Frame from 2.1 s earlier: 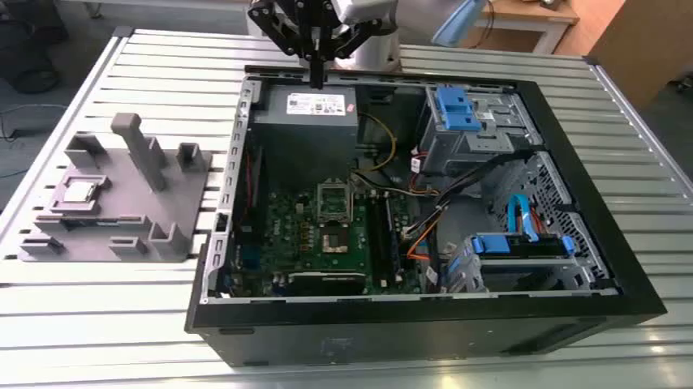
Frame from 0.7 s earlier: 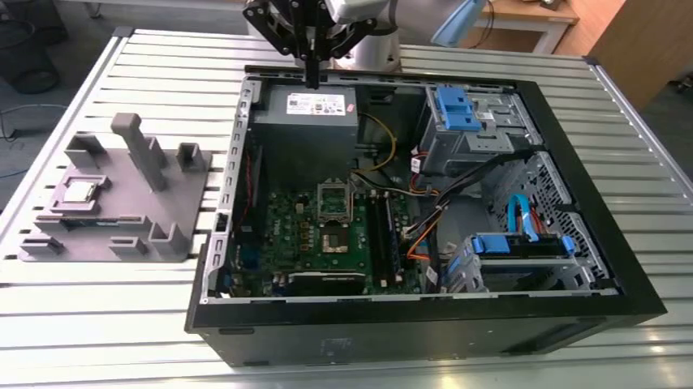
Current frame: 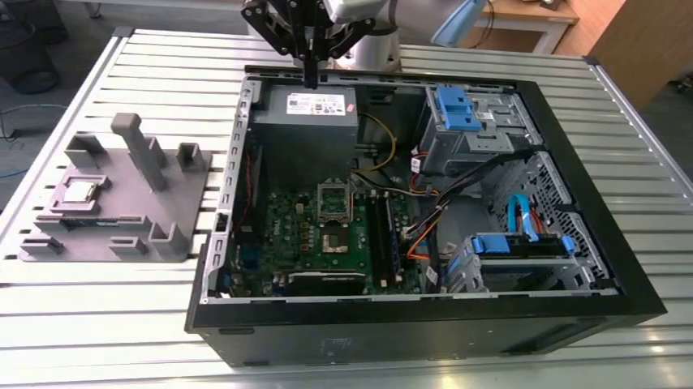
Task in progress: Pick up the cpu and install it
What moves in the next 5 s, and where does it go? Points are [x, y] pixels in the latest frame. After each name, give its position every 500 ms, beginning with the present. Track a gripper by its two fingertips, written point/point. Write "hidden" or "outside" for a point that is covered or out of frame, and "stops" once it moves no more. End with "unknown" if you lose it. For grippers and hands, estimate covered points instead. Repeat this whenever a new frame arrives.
gripper: [313, 95]/[312, 95] [311, 95]/[311, 95] [309, 95]/[309, 95] [309, 95]/[308, 95] [308, 95]/[308, 95] [307, 95]/[307, 95] [305, 95]/[304, 95] [302, 95]/[301, 95] [299, 95]/[298, 95] stops

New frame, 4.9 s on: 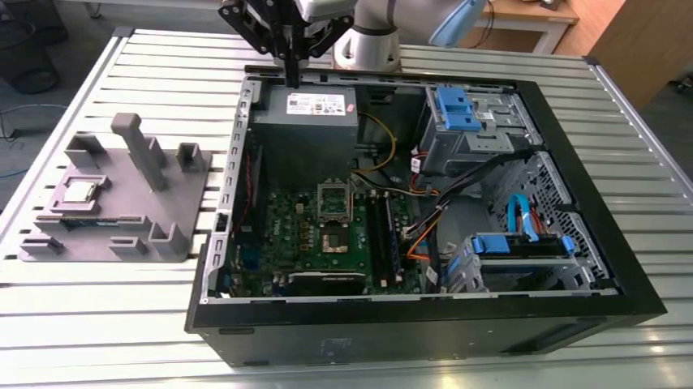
gripper: [295, 96]/[294, 96] [292, 96]/[292, 96] [290, 96]/[289, 96] [288, 96]/[288, 96] [287, 96]/[287, 96] [285, 96]/[284, 96] [281, 96]/[280, 96] [277, 96]/[276, 96] [272, 96]/[272, 96] [268, 96]/[267, 96] [263, 96]/[262, 96]

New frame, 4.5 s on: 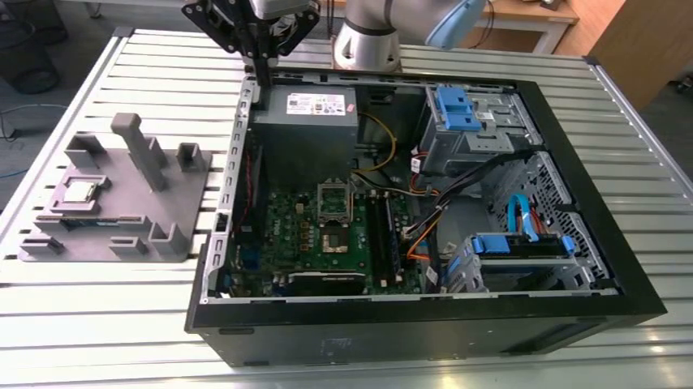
gripper: [268, 96]/[267, 96] [263, 96]/[262, 96] [258, 96]/[257, 96] [253, 96]/[252, 96] [248, 96]/[247, 96] [243, 96]/[243, 96] [238, 96]/[238, 96] [233, 96]/[233, 96] [228, 96]/[228, 96] [223, 96]/[223, 96] [218, 96]/[218, 96]

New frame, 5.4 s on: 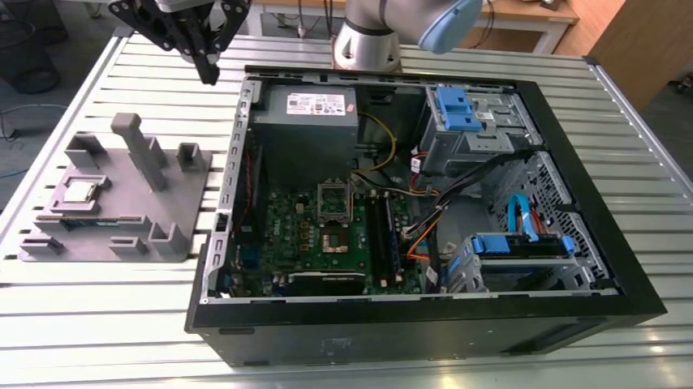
gripper: [214, 96]/[213, 96] [208, 96]/[208, 96] [203, 96]/[202, 96] [198, 96]/[197, 96] [196, 96]/[195, 96] [195, 96]/[195, 96] [195, 96]/[195, 96] [192, 97]/[192, 97] [185, 97]/[185, 97] [176, 97]/[176, 97] [167, 97]/[166, 97]

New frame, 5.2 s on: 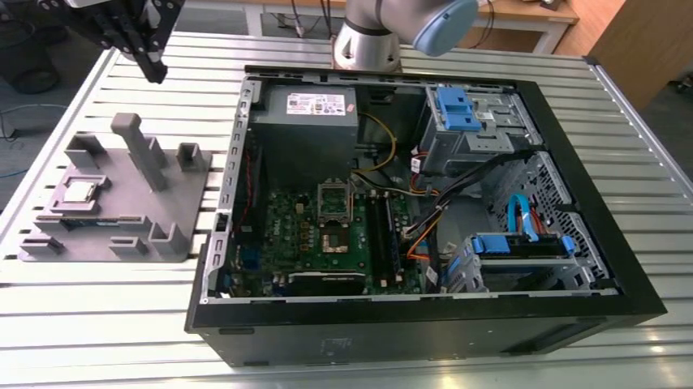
gripper: [162, 98]/[162, 98] [151, 98]/[150, 98] [141, 99]/[141, 99] [139, 99]/[139, 99] [137, 99]/[137, 99] [125, 100]/[125, 100] [107, 101]/[106, 101] stops

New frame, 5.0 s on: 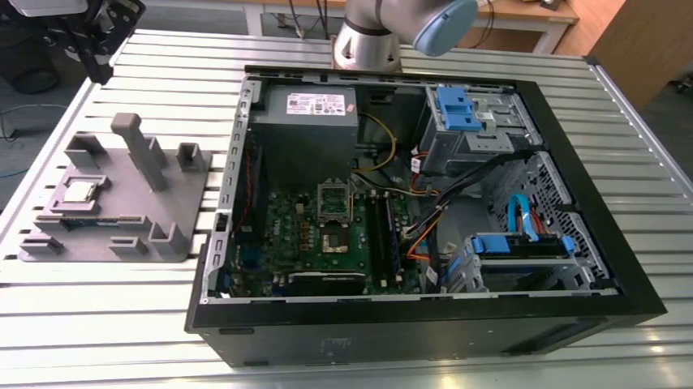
gripper: [107, 101]/[107, 101] [104, 102]/[104, 101] [98, 102]/[97, 102] [92, 103]/[91, 103] [87, 103]/[86, 103] [82, 104]/[81, 103] [80, 104]/[80, 104] [80, 104]/[80, 104] [80, 106]/[80, 106] [81, 110]/[80, 110] [80, 112]/[80, 112]

